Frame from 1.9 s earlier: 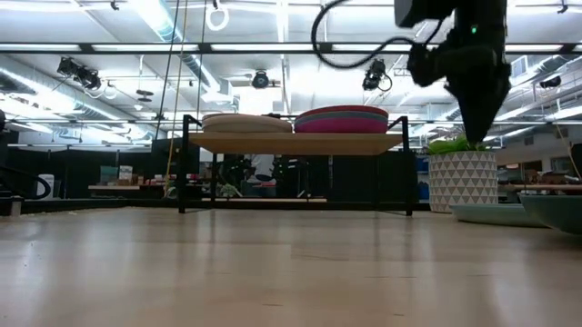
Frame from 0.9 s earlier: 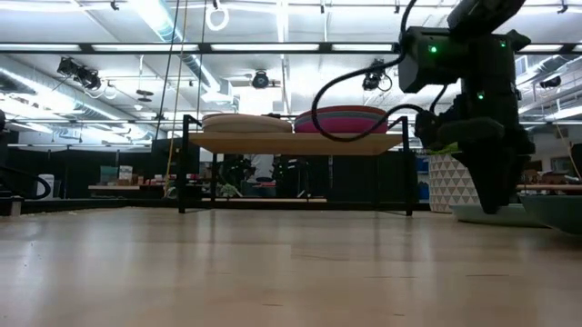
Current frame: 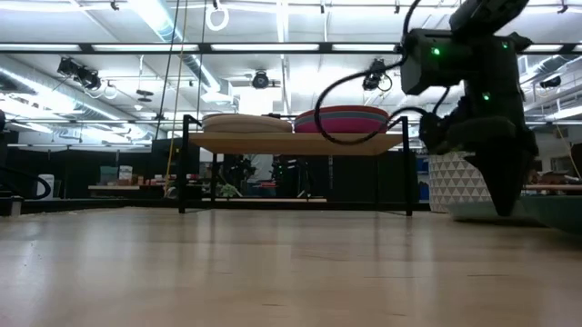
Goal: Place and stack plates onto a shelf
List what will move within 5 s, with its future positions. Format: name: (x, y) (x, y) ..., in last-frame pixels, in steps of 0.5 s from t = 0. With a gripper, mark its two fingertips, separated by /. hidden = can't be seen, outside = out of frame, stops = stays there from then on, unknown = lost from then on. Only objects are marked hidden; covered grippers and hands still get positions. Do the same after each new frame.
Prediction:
pale green plate: (503, 213) (464, 181) (369, 131) (271, 50) hidden (268, 2) (260, 20) (250, 45) (250, 71) (250, 92) (248, 106)
robot's left gripper: outside outside outside outside outside outside outside (171, 15)/(172, 9) stops
robot's right gripper: (505, 218)/(506, 218) (448, 163)/(449, 164) (353, 75)/(354, 78) outside outside outside outside outside/(247, 1) (249, 47)/(249, 48) (250, 92)/(250, 92) (259, 99)/(261, 98)

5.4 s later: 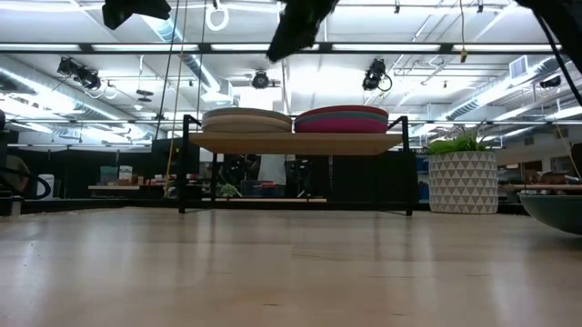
dark green plate: (577, 213) (577, 213) (577, 213) (577, 213) (577, 213) (577, 213) (578, 214) (571, 202) (398, 77) (318, 59) (338, 86)
robot's left gripper: (169, 17)/(170, 11) (170, 17)/(171, 11) (168, 19)/(169, 13) (158, 19)/(157, 12) (154, 23)/(154, 16) (156, 23)/(155, 16) (160, 20)/(159, 14) stops
robot's right gripper: (266, 57)/(269, 62) (299, 35)/(298, 49) (393, 45)/(382, 67) (547, 130)/(520, 145) (558, 165)/(530, 174) outside/(570, 202) outside/(575, 218) outside (390, 116)/(390, 117) (350, 69)/(350, 69) (377, 88)/(378, 88)

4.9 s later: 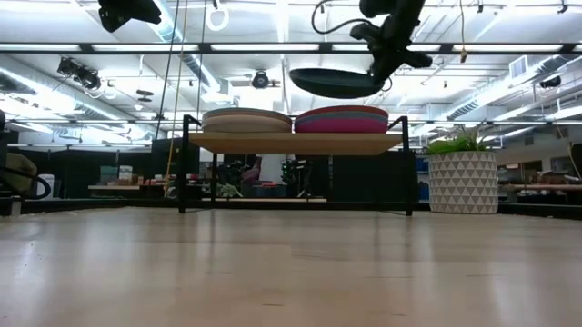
dark green plate: (336, 83) (343, 100) (334, 100) (339, 108) (341, 110) stops
robot's left gripper: (161, 22)/(160, 15) (161, 22)/(160, 15) (161, 22)/(160, 15) (161, 22)/(160, 15) (163, 26)/(163, 20) (169, 20)/(170, 15) (172, 20)/(172, 15) (175, 25)/(176, 20) stops
robot's right gripper: (375, 86)/(375, 87) (381, 103)/(382, 104) (370, 99)/(375, 102) (387, 96)/(392, 99) (370, 73)/(371, 78) (339, 62)/(337, 64) (343, 100)/(337, 101) (352, 123)/(347, 116) (346, 118)/(342, 110) (284, 105)/(283, 95) (255, 114)/(256, 98)

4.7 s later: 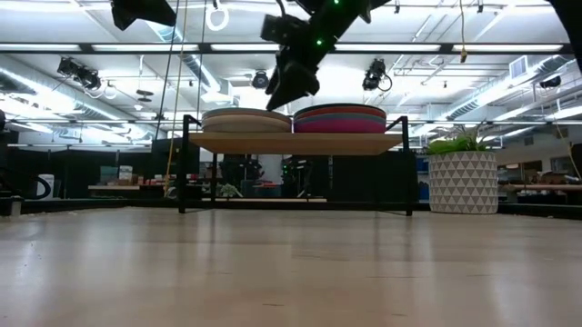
robot's left gripper: (175, 24)/(176, 18) (175, 24)/(175, 19) (175, 24)/(175, 19) (174, 19)/(174, 14) (189, 32)/(189, 25) (175, 50)/(175, 43) (161, 63)/(161, 55) (157, 75)/(156, 67) (159, 97)/(160, 89) (160, 103)/(161, 95) (158, 113)/(160, 106)
robot's right gripper: (269, 109)/(268, 95) (252, 118)/(255, 101) (261, 121)/(265, 103) (259, 49)/(273, 45) (303, 23)/(313, 32) (351, 48)/(353, 51) (393, 78)/(393, 78) (417, 85)/(417, 85) (436, 98)/(437, 98) (439, 114)/(439, 115) (439, 132)/(439, 132)

